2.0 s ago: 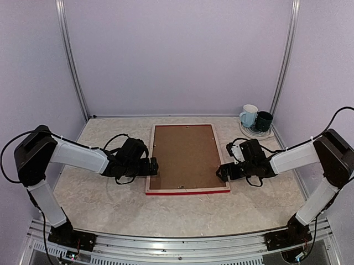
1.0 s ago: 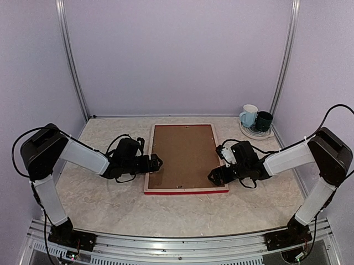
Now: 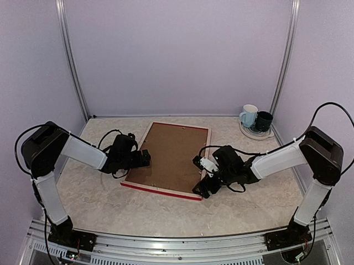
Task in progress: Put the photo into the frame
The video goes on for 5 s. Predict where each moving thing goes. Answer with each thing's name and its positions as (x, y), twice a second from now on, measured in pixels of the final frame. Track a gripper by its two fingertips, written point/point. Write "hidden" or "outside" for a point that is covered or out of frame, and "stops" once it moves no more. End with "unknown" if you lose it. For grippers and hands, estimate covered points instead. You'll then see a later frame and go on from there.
red picture frame: (172, 157) (168, 160) (167, 168) (167, 168) (167, 168) (167, 168) (168, 168) (171, 167) (174, 167) (179, 168) (183, 170)
robot's left gripper: (133, 161)/(151, 158) (128, 159)/(146, 157) (129, 154)/(146, 151) (127, 151)/(145, 147) (113, 171)/(131, 163) (109, 192)/(127, 181) (103, 191)/(119, 177) (111, 179)/(127, 167) (117, 171)/(134, 161) (123, 164)/(140, 156) (130, 159)/(146, 151)
robot's right gripper: (192, 192)/(205, 179) (187, 197)/(198, 183) (182, 220)/(185, 203) (193, 191)/(201, 175) (211, 158)/(225, 152) (218, 137)/(231, 139) (211, 143)/(223, 146) (211, 146)/(221, 148) (213, 152)/(225, 154) (218, 161)/(232, 163) (222, 172)/(237, 172)

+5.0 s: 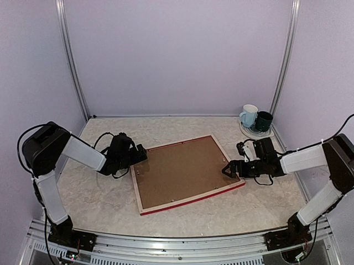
red picture frame: (183, 170) (186, 173) (188, 174) stops
robot's left gripper: (129, 159)/(146, 151) (135, 157)/(150, 149) (133, 150)/(148, 143) (130, 167)/(148, 162) (136, 179)/(154, 175) (138, 174)/(152, 171) (137, 172)/(152, 169) (131, 167)/(147, 163) (135, 172)/(148, 169) stops
robot's right gripper: (222, 171)/(236, 172) (226, 176)/(241, 175) (227, 153)/(243, 153) (232, 162)/(249, 163) (231, 159)/(248, 160) (230, 160)/(246, 161) stops

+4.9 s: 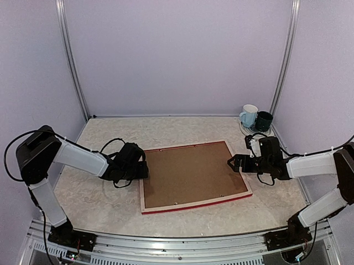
robot's left gripper: (136, 171)/(148, 170) (137, 172)/(147, 170) (138, 172)/(147, 171) (138, 172)/(145, 171) (138, 172)/(144, 172) (128, 170)/(139, 169) (126, 175)/(143, 172) (128, 181)/(143, 179) (133, 181)/(143, 180) stops

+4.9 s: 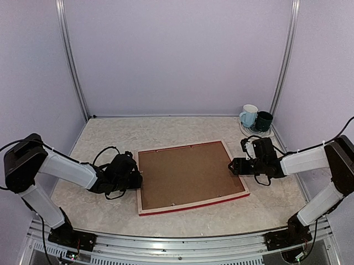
robot's left gripper: (133, 179)/(141, 178) (135, 177)/(142, 176) (135, 176)/(142, 176) (135, 176)/(142, 176) (132, 175)/(140, 175) (128, 175)/(136, 175) stops
robot's right gripper: (229, 166)/(241, 166) (230, 166)/(242, 166) (231, 166)/(241, 166) (230, 167)/(238, 166) (229, 167)/(235, 166) (226, 165)/(230, 164) (226, 164)/(230, 164) (226, 160)/(239, 159) (224, 165)/(235, 163) (225, 165)/(232, 163) (224, 164)/(230, 162)

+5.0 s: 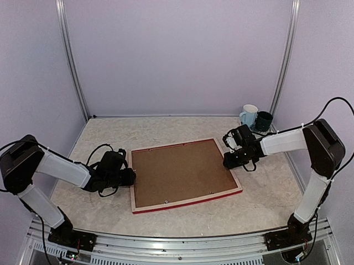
red picture frame: (180, 173) (180, 173) (180, 173) (180, 173) (180, 173) (180, 173) (180, 173) (177, 173) (175, 171) (173, 169) (172, 165)
robot's left gripper: (128, 176)/(135, 175) (127, 175)/(135, 175) (122, 158)/(140, 156) (145, 159)/(164, 169) (178, 183)/(190, 200) (180, 193)/(187, 206) (183, 200)/(185, 205) (183, 203)/(184, 206) (179, 194)/(180, 197) (177, 184)/(179, 187) (174, 172)/(175, 175)
robot's right gripper: (224, 164)/(229, 163) (224, 164)/(229, 162) (220, 160)/(237, 157) (224, 156)/(242, 153) (226, 154)/(243, 151) (225, 153)/(243, 150) (225, 154)/(242, 151) (225, 146)/(242, 141) (205, 168)/(220, 147) (204, 192)/(211, 162) (208, 187)/(213, 159)

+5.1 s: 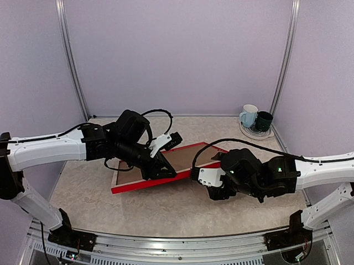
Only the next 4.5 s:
red picture frame: (172, 164) (171, 165) (171, 165) (172, 165) (173, 165) (174, 165) (183, 147) (194, 126) (216, 105) (229, 112)
robot's left gripper: (174, 172)/(175, 175) (173, 172)/(175, 175) (174, 174)/(175, 176) (174, 173)/(175, 175) (172, 161)/(176, 167) (126, 110)/(137, 113) (108, 117)/(119, 116) (95, 117)/(106, 113) (94, 122)/(107, 117) (97, 129)/(111, 124)
robot's right gripper: (208, 187)/(213, 160) (205, 180)/(209, 157) (195, 178)/(196, 164) (194, 176)/(194, 170) (195, 178)/(194, 172) (198, 174)/(197, 168) (194, 159)/(195, 153) (204, 135)/(208, 129) (234, 104)/(240, 101) (242, 114)/(247, 113)

